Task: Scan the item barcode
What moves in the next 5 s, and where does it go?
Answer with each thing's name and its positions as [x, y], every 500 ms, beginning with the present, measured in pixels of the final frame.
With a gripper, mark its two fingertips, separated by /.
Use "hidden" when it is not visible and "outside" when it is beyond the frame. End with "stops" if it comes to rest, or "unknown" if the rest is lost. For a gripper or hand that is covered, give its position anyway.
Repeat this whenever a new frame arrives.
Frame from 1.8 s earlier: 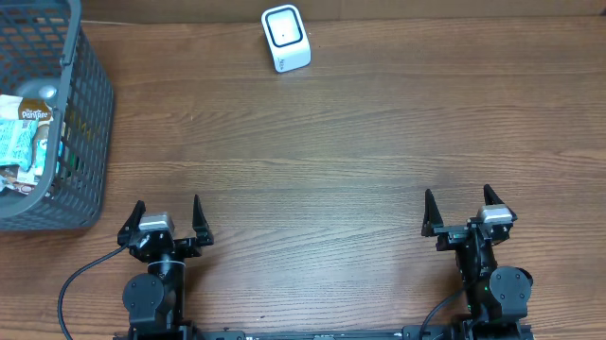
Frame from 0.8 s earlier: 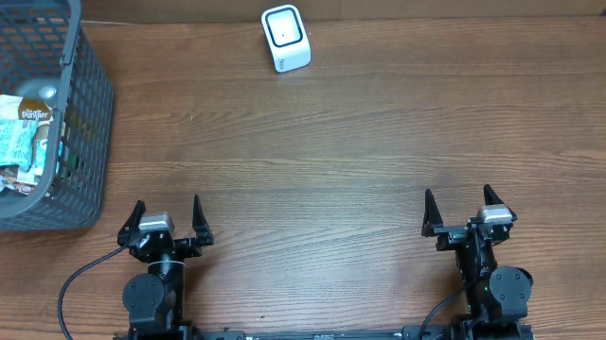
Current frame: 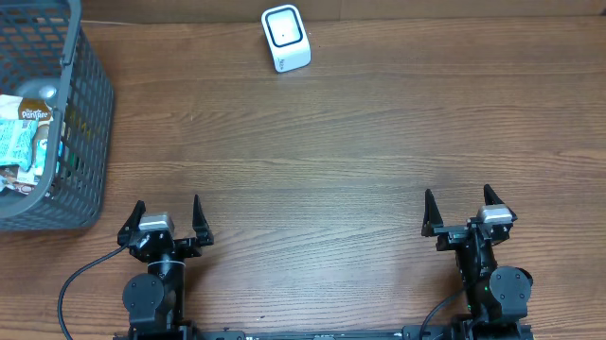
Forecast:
robot's left gripper: [144, 203]/[195, 197] [144, 203]/[195, 197] [144, 203]/[195, 197] [144, 203]/[195, 197] [144, 203]/[195, 197] [114, 188]/[176, 182] outside/[93, 180] outside/[32, 39] [63, 8]/[140, 13] outside/[44, 11] outside

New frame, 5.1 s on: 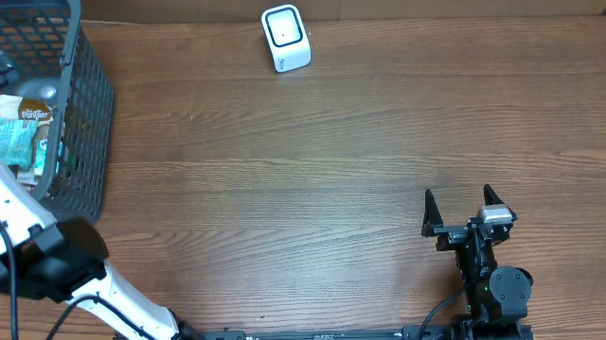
small teal tissue pack: [47, 157] [47, 157] [47, 157] [47, 157] [47, 157] hidden [65, 174] [66, 175] [55, 186] stops
robot's left gripper: outside/[8, 74] outside/[34, 93] outside/[42, 123] outside/[51, 135] [21, 177]/[69, 151] [36, 174]/[80, 149] [40, 185]/[84, 160] [42, 189]/[86, 164] [33, 207]/[75, 177] [37, 205]/[69, 181] [36, 206]/[70, 179]

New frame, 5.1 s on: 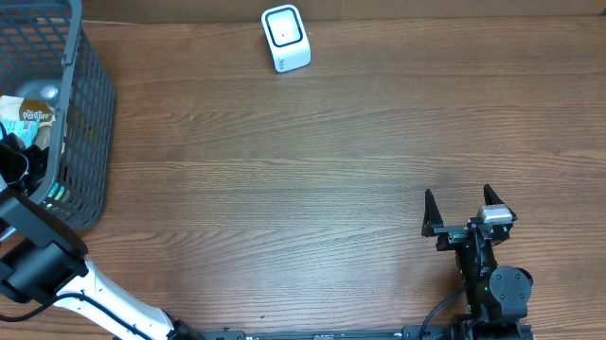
small teal tissue pack: [52, 189] [52, 189] [46, 187] [17, 167] hidden hidden [333, 134] [359, 161] [365, 184] [365, 187] [377, 196]
robot's left gripper: [37, 206]/[71, 180] [45, 211]/[78, 186] [52, 204]/[74, 185] outside [1, 54]/[31, 32] [203, 32]/[238, 30] [317, 107]/[349, 114] [348, 149]/[377, 153] [353, 170]/[380, 175] [354, 173]/[381, 178] [364, 177]/[391, 184]

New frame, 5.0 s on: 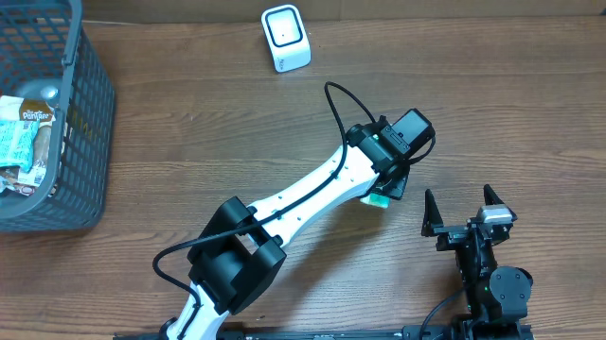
small teal tissue pack: [377, 196] [383, 205] [383, 205] [378, 210] [373, 216] [373, 230] [372, 244] [372, 249] stops
robot's left gripper: [364, 177]/[391, 184] [372, 185]/[399, 193] [371, 184]/[399, 193] [366, 190]/[393, 198] [358, 193]/[383, 202] [353, 192]/[386, 203] [353, 192]/[386, 203] [348, 199]/[385, 211] [344, 220]/[374, 233] [337, 234]/[370, 248] [346, 240]/[366, 249]

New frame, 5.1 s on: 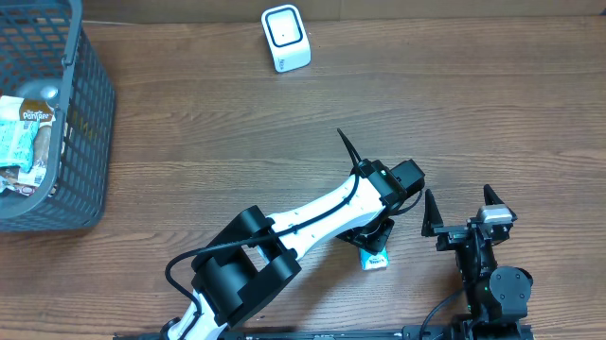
robot's left gripper: [346, 240]/[366, 249] [344, 222]/[372, 234] [377, 246]/[377, 246] [372, 265]/[372, 265] [359, 264]/[359, 264] [360, 253]/[360, 254] [386, 245]/[386, 245] [369, 253]/[369, 253] [370, 250]/[370, 250] [396, 245]/[396, 245] [386, 249]/[386, 249]

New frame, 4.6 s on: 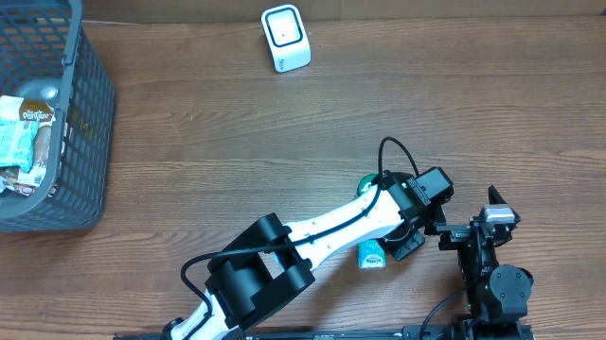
small teal tissue pack: [370, 249] [370, 249] [370, 249] [370, 249] [370, 249] [370, 249] [370, 249] [370, 249] [355, 239] [334, 218] [321, 201]
jar with green lid: [372, 194] [372, 194] [372, 194] [372, 194] [372, 194] [372, 194] [392, 180] [397, 177] stops
robot's left gripper: [394, 247]/[394, 247] [386, 249]/[386, 249] [376, 253]/[376, 253] [380, 243]/[380, 243] [376, 168]/[407, 192] [352, 187]/[383, 210] [371, 178]/[394, 194] [362, 218]/[363, 219] [359, 247]/[360, 247] [321, 206]/[321, 206] [310, 170]/[320, 172]

